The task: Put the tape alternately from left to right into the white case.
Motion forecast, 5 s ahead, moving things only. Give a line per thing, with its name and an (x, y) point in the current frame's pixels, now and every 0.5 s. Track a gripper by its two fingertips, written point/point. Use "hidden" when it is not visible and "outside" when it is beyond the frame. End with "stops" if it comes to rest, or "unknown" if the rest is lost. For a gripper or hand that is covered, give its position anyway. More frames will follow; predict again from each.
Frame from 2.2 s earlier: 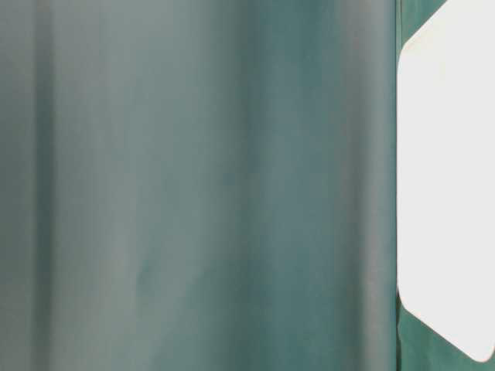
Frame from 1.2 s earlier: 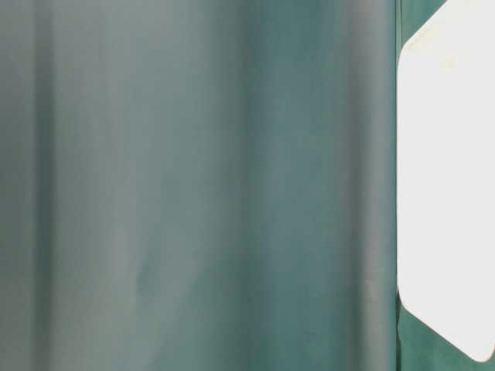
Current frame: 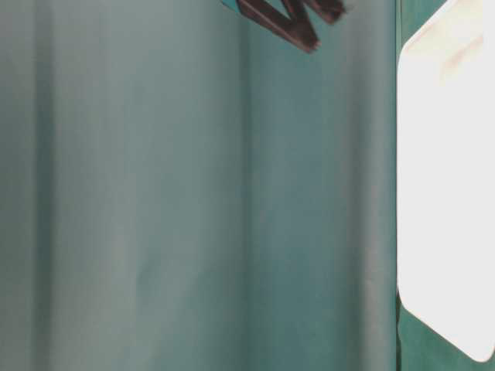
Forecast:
right gripper: (315, 49)/(339, 17) (351, 69)/(384, 40) (368, 76)/(405, 46) (377, 69)/(417, 32) (417, 35)/(468, 5) outside outside outside outside outside outside

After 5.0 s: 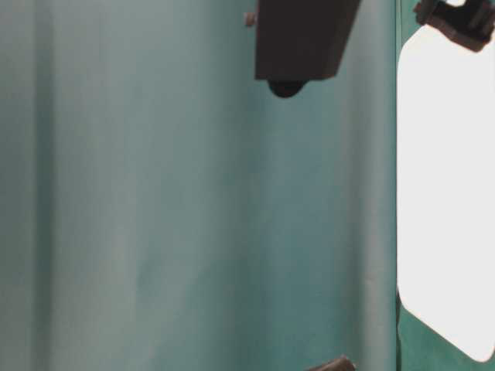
blue tape roll: hidden hidden hidden (450, 209) (432, 233) (431, 243) (435, 243) (456, 243) (483, 243) stops
right gripper: outside outside outside (430, 210)/(433, 210) (415, 231)/(418, 232) (416, 240)/(418, 242) (419, 240)/(421, 243) (418, 240)/(420, 243) (416, 241)/(420, 246) (418, 239)/(427, 244) (442, 214)/(453, 212)

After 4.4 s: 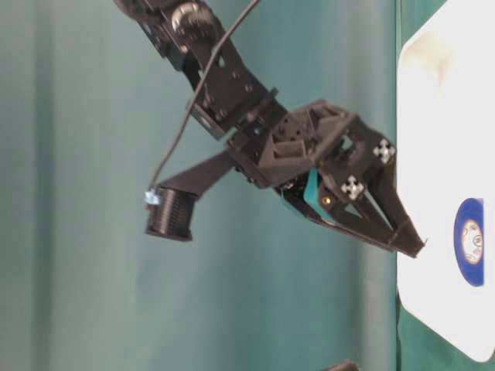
right gripper: (413, 244)/(421, 252) (436, 220)/(447, 219) (459, 195)/(474, 186) (478, 176)/(493, 161) (476, 178)/(493, 163) (476, 178)/(493, 163) (477, 177)/(493, 162) (479, 175)/(493, 159) stops

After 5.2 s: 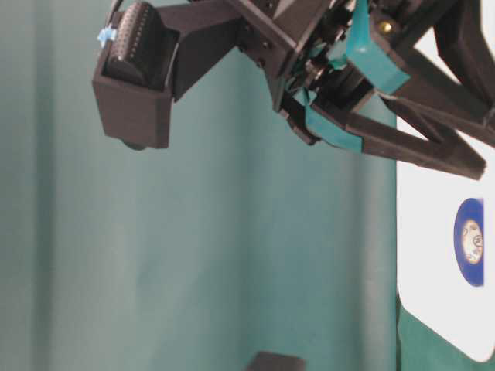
green tape roll: hidden hidden hidden (411, 322) (400, 256) (397, 200) (412, 187) (430, 184) (445, 181) stops
left gripper: outside outside outside (397, 314)/(401, 316) (389, 253)/(393, 254) (389, 200)/(392, 200) (394, 186)/(397, 186) (400, 182)/(403, 181) (403, 178)/(407, 176) (390, 188)/(395, 186) (394, 228)/(404, 226)

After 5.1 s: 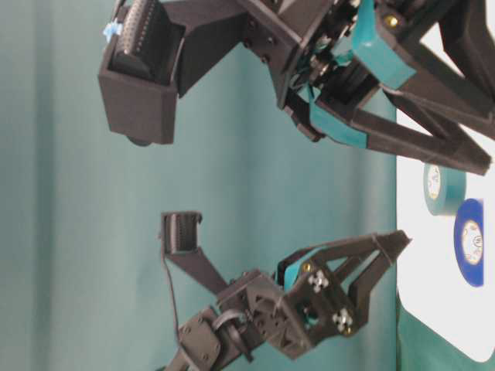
right gripper: (488, 168)/(493, 150) (488, 168)/(493, 150) (490, 165)/(493, 147) (485, 171)/(493, 155) (480, 176)/(493, 162) outside outside outside outside outside outside
left gripper: (396, 237)/(407, 235) (383, 277)/(416, 294) (387, 319)/(428, 355) (384, 335)/(424, 364) (381, 348)/(422, 369) (381, 349)/(422, 369) stops

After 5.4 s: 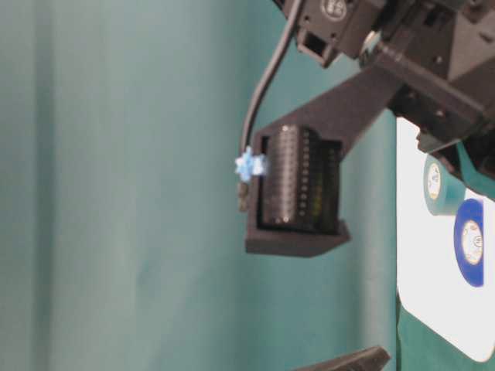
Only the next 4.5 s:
white tape roll: hidden hidden hidden hidden hidden hidden hidden (467, 118) (458, 101) (450, 83)
right gripper: outside outside outside outside outside outside outside (453, 125)/(458, 125) (446, 107)/(450, 107) (440, 88)/(443, 88)

